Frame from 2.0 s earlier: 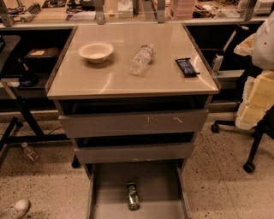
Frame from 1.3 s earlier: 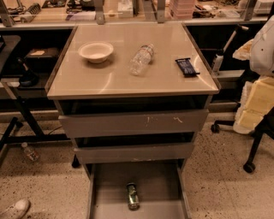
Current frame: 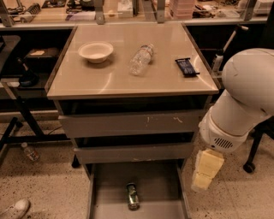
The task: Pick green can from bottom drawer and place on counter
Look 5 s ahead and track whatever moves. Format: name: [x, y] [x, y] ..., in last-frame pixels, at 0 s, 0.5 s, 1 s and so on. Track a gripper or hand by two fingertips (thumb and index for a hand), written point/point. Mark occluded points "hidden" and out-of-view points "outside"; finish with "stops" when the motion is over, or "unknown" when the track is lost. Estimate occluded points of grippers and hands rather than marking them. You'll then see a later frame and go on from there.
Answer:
robot gripper: [197, 190]/[200, 125] [163, 194]/[174, 140] [150, 191]/[161, 146] [143, 194]/[155, 153] [136, 205]/[149, 168] [130, 214]/[144, 180] [127, 217]/[141, 186] [123, 217]/[138, 190] [117, 217]/[133, 197] [115, 217]/[131, 199] [113, 217]/[129, 201]

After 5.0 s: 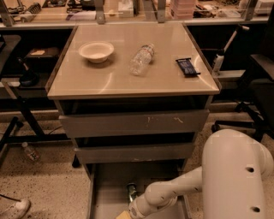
robot gripper: [113, 217]/[129, 201] [113, 217]/[130, 197] [116, 214]/[133, 195] [118, 212]/[134, 194] [119, 205]/[135, 189] [117, 202]/[134, 188] [117, 204]/[134, 191] [117, 204]/[133, 191] [116, 202]/[133, 191] [120, 201]/[130, 192] [123, 200]/[129, 194]
human hand: outside outside [5, 146]/[0, 155] [7, 142]/[0, 151] [7, 140]/[0, 149] [11, 143]/[1, 150] outside outside outside outside outside

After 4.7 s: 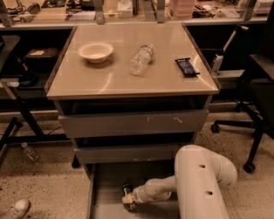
green can: [129, 197] [129, 197] [129, 197] [130, 193] [131, 189] [129, 185] [125, 176] [122, 168] [121, 164] [120, 158] [120, 152]
robot gripper: [122, 200]/[129, 194] [123, 200]/[129, 194] [124, 200]/[129, 194] [125, 196]/[130, 190] [127, 192]/[132, 185] [124, 189]/[130, 181] [120, 181]/[126, 172] [116, 173]/[124, 163] [115, 169]/[123, 159] [114, 163]/[123, 152] [113, 158]/[123, 146]

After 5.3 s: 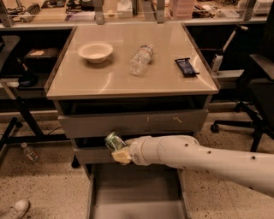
green can: [119, 148] [119, 140] [119, 132] [117, 109] [114, 93] [110, 80] [104, 69] [95, 61] [88, 62] [85, 65] [86, 70]
robot gripper: [112, 154]/[123, 142] [111, 147]/[124, 133] [111, 140]/[126, 125] [108, 117]/[125, 101] [105, 101]/[122, 85] [101, 89]/[118, 72] [94, 78]/[112, 62] [86, 70]/[104, 56] [79, 70]/[98, 58] [76, 72]/[95, 61] [76, 76]/[96, 65]

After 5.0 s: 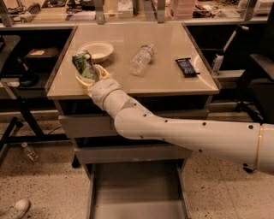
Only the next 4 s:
green can: [86, 70] [90, 69] [93, 68] [97, 68] [100, 68] stops
robot gripper: [76, 76]/[96, 65] [79, 76]/[100, 64] [83, 75]/[104, 64] [86, 74]/[107, 64] [89, 73]/[111, 65] [90, 73]/[112, 65] [90, 73]/[113, 65] [87, 77]/[117, 66] [75, 87]/[129, 68]

